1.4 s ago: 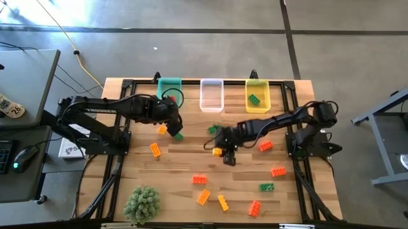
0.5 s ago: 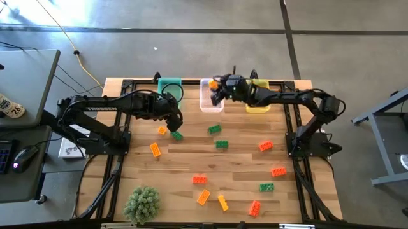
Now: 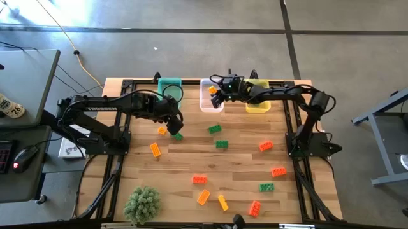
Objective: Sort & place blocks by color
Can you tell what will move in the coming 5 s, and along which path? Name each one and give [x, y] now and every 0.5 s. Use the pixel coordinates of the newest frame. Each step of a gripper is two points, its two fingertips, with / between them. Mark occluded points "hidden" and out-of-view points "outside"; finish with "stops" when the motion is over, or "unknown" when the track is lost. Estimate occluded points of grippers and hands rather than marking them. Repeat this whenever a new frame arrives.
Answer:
yellow toy brick: [213, 90] [211, 95] [210, 99] [208, 104] stops
green toy brick: [177, 135] hidden hidden hidden [177, 135] [177, 135] [178, 136] hidden hidden hidden [193, 127]
robot's left gripper: [171, 114]/[177, 121] [176, 123]/[177, 133] [173, 128]/[171, 137] [175, 129]/[172, 137] [175, 129]/[172, 136] [176, 130]/[174, 135] [177, 127]/[173, 134] [180, 129]/[175, 136] [181, 132]/[178, 136] [183, 131]/[181, 135] [189, 125]/[188, 130]
robot's right gripper: [211, 95]/[214, 93] [210, 97]/[215, 93] [211, 92]/[216, 87] [211, 89]/[217, 84] [211, 91]/[216, 86] [211, 92]/[216, 87] [210, 93]/[215, 88] [210, 94]/[216, 90] [209, 96]/[215, 92] [204, 114]/[209, 110] [201, 122]/[206, 120]

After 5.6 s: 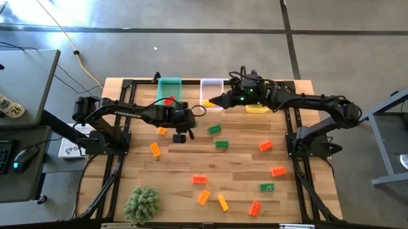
green toy brick: [193, 123] [208, 110] [208, 109] [209, 109] [214, 107] [229, 102] hidden hidden hidden hidden [261, 87]
robot's left gripper: [189, 121]/[189, 125] [204, 108]/[205, 113] [205, 106]/[205, 111] [206, 107]/[207, 112] [206, 105]/[207, 113] [205, 104]/[207, 112] [204, 102]/[206, 110] [204, 102]/[206, 109] [196, 103]/[199, 110] [187, 111]/[191, 117] [188, 120]/[191, 127]
robot's right gripper: [210, 100]/[213, 99] [211, 109]/[217, 108] [209, 107]/[214, 106] [206, 110]/[209, 109] [210, 110]/[212, 109] [236, 99]/[238, 98] [256, 90]/[258, 89] [257, 91]/[261, 89] [254, 97]/[260, 93] [244, 108]/[248, 104] [230, 131]/[235, 128]

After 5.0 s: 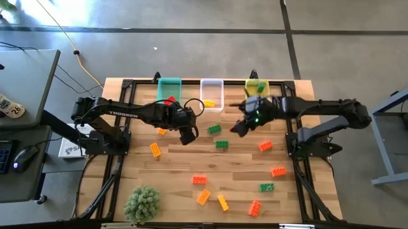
yellow arched toy brick: [223, 203] [223, 203] [223, 203] [223, 203] [223, 203] hidden hidden hidden hidden hidden [215, 90]
robot's left gripper: [188, 120]/[191, 127] [188, 121]/[190, 128] [188, 119]/[190, 126] [186, 120]/[189, 127] [180, 120]/[183, 127] stops
robot's right gripper: [230, 131]/[235, 128] [225, 154]/[227, 150] [222, 169]/[222, 163] [216, 178]/[222, 172] [215, 195]/[221, 189] [219, 201]/[225, 196] [222, 204]/[226, 200] [219, 194]/[221, 192] [219, 165]/[221, 164] [220, 124]/[222, 122] [217, 93]/[218, 92]

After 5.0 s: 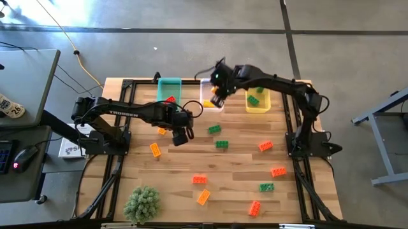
red toy brick: [200, 179] [200, 179] [200, 179] [200, 179] [200, 179] [200, 179] [200, 179] [200, 179] [200, 179] [201, 178] [204, 156]
robot's left gripper: [180, 122]/[182, 129] [180, 122]/[183, 128] [180, 122]/[183, 128] [187, 126]/[189, 133] [192, 144]/[192, 151] [191, 160]/[190, 169] [197, 168]/[196, 179] [200, 172]/[198, 183] [198, 175]/[197, 185] [200, 174]/[199, 178] [202, 155]/[202, 159]
robot's right gripper: [217, 93]/[218, 92] [213, 86]/[214, 84] [215, 95]/[217, 93] [212, 96]/[217, 91] [213, 86]/[218, 82] [209, 102]/[214, 98] [207, 118]/[213, 113] [208, 121]/[213, 116] [210, 122]/[215, 117] [218, 121]/[223, 116] [224, 116]/[229, 111]

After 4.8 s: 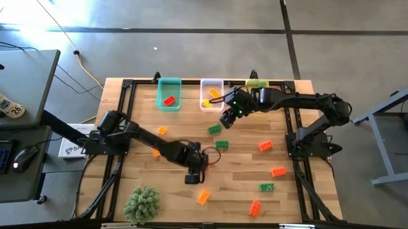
red toy brick: [203, 167] [205, 132] [186, 99] [173, 81] hidden hidden hidden hidden [167, 87] hidden hidden
robot's left gripper: [201, 163]/[201, 168] [202, 132]/[203, 137] [185, 96]/[187, 99] [168, 84]/[172, 86] [166, 91]/[169, 93] [165, 90]/[170, 94] [166, 91]/[172, 95] [168, 89]/[173, 94] [169, 82]/[174, 88] [171, 87]/[175, 93] [174, 89]/[177, 96]
robot's right gripper: [222, 116]/[228, 111] [225, 116]/[229, 109] [227, 111]/[230, 104] [227, 113]/[229, 106] [223, 123]/[227, 116] [222, 135]/[225, 128] [222, 146]/[224, 137] [220, 144]/[224, 136] [218, 136]/[222, 128] [227, 138]/[227, 129] [223, 145]/[222, 137]

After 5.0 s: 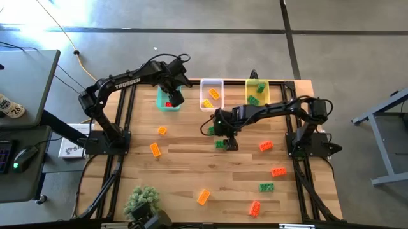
green toy brick: [222, 144] [222, 144] [226, 131] [230, 118] hidden hidden hidden [259, 96] stops
robot's left gripper: [174, 90]/[177, 96] [174, 89]/[178, 96] [174, 89]/[178, 96] [175, 89]/[178, 96] [175, 89]/[178, 95] [175, 89]/[178, 95] [176, 87]/[180, 94] [174, 89]/[179, 95] [171, 100]/[177, 105] [166, 109]/[172, 114] [158, 115]/[166, 119]
robot's right gripper: [223, 144]/[222, 136] [222, 149]/[221, 141] [222, 147]/[222, 143] [229, 120]/[231, 117] [247, 94]/[250, 91] [255, 96]/[258, 94] [254, 97]/[260, 93] [250, 93]/[258, 89] [245, 86]/[253, 81] [242, 94]/[249, 88] [239, 100]/[245, 92]

